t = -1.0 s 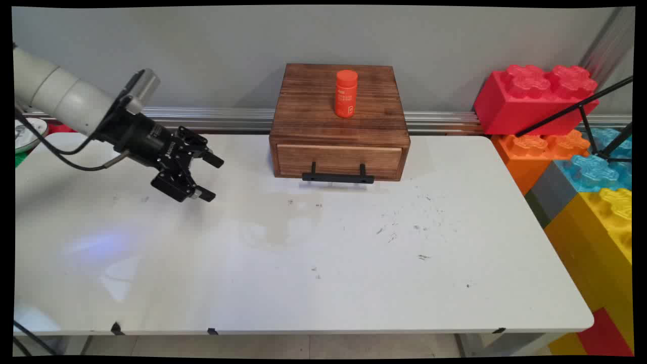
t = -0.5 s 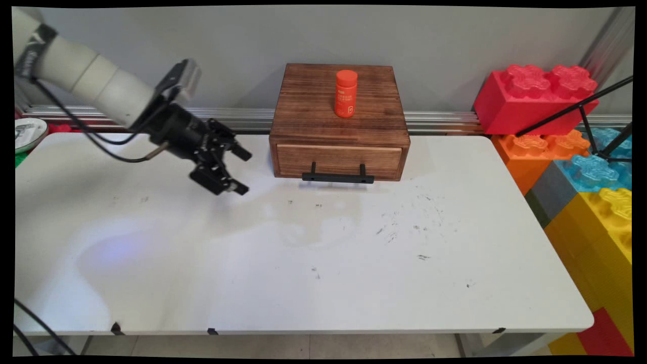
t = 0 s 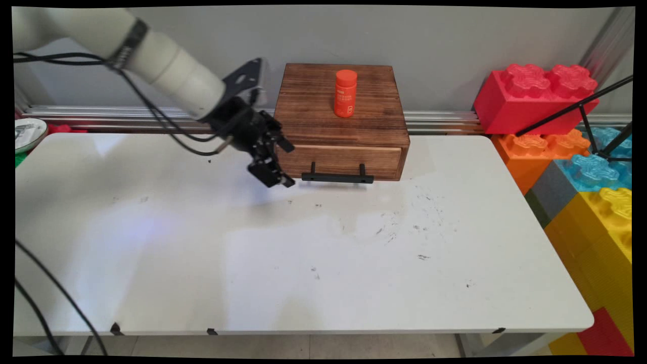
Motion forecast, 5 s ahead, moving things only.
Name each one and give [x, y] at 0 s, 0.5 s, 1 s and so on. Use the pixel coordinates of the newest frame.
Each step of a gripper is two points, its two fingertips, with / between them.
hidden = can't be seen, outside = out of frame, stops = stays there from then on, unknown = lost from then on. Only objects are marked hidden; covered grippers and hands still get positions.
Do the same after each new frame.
wooden drawer with black handle: [340, 129] [340, 129] [340, 129] [340, 129] [340, 130] [340, 134] [340, 138] [340, 147] [341, 162] [342, 176] [342, 189]
small blue box: hidden hidden hidden hidden hidden hidden hidden [332, 149] [332, 157] [331, 170] [331, 181]
small orange packet: hidden hidden hidden hidden hidden hidden hidden hidden [335, 179] [334, 187] [334, 201]
black robot gripper: [292, 149]/[293, 184] [314, 153]/[314, 187] [324, 160]/[324, 193] [329, 167]/[331, 199] [334, 175]/[336, 206] [334, 181]/[337, 214] [334, 188]/[338, 222] [332, 200]/[336, 236] [328, 216]/[330, 255] [326, 232]/[325, 274] [325, 248]/[321, 293]

